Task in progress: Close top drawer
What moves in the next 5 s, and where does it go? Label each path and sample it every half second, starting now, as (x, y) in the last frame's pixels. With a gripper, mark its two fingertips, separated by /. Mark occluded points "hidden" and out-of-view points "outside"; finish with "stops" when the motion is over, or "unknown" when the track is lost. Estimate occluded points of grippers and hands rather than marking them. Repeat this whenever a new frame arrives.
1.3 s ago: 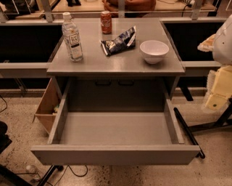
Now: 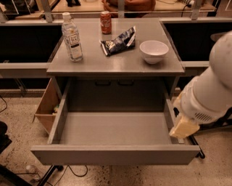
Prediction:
gray top drawer: (115, 121) (115, 121) (115, 121) (115, 121) (116, 120) (116, 117) (116, 114) (116, 111) (116, 110) (116, 107) (116, 104)
robot gripper with yellow fingers: (174, 104)/(171, 135) (169, 134)/(167, 154) (167, 154)/(163, 169) (164, 164)/(158, 176) (157, 158)/(149, 169) (154, 154)/(146, 163) (152, 149)/(145, 157) (150, 145)/(144, 153) (148, 140)/(141, 148) (146, 134)/(139, 142) (144, 128)/(138, 136)

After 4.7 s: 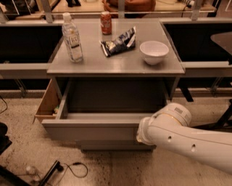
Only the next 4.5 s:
gray top drawer: (116, 106) (116, 102) (116, 99) (116, 95) (116, 93) (116, 91) stops
robot gripper with yellow fingers: (145, 133)/(139, 140) (143, 126)/(137, 133) (141, 119)/(135, 126) (140, 112)/(134, 119) (140, 108)/(134, 114) (139, 106)/(133, 112) (140, 106)/(134, 119) (140, 106)/(135, 124) (140, 105)/(134, 119) (149, 113)/(144, 124)

